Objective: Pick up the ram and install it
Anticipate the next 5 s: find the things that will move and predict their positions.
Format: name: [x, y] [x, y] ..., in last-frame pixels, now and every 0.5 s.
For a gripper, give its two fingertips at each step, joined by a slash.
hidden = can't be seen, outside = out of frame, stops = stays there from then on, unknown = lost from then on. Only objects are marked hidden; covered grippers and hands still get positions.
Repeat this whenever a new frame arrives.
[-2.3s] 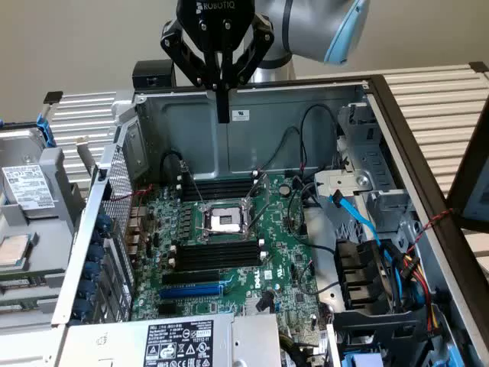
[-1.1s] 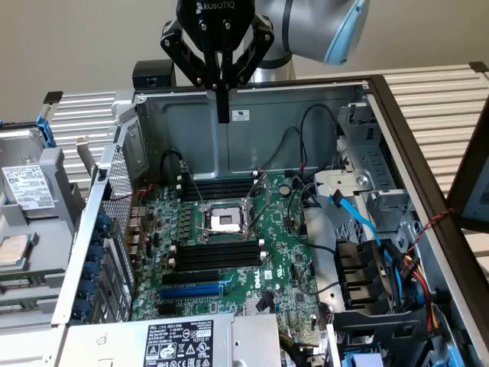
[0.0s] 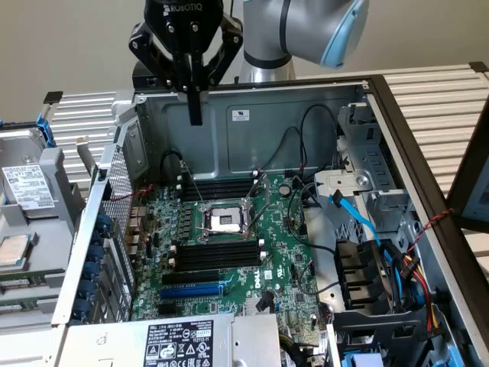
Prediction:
black Robotiq gripper: [193, 125]/[199, 125] [175, 127]/[181, 126] [156, 128]/[162, 127] [137, 129]/[143, 129] [117, 130]/[123, 130] [98, 131]/[104, 131] [79, 133]/[85, 133] [60, 135]/[66, 135] [43, 138]/[49, 137] outside outside

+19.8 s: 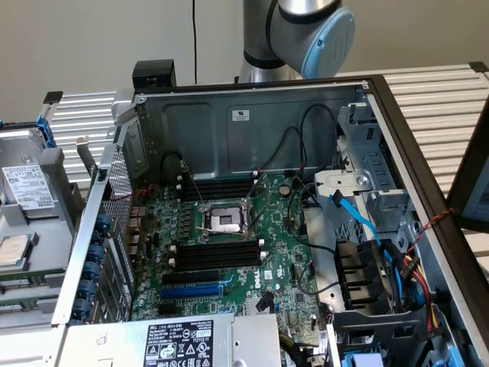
black Robotiq gripper: outside outside outside [3, 248]/[9, 235] [6, 253]/[12, 240] [9, 260]/[15, 246] [12, 266]/[19, 252] [14, 273]/[20, 258] [14, 278]/[20, 264] [13, 288]/[19, 272] [14, 297]/[21, 282]

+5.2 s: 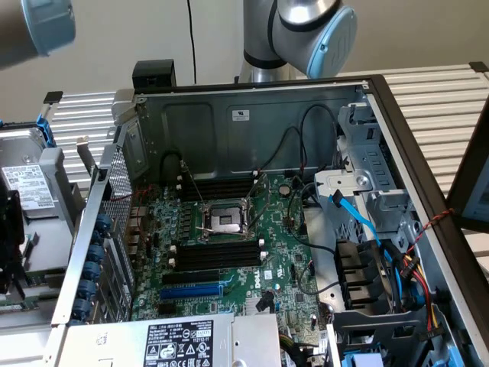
black Robotiq gripper: [15, 300]/[21, 285] [20, 302]/[25, 287] [22, 304]/[28, 288] [23, 305]/[28, 290] [23, 307]/[29, 291] stops

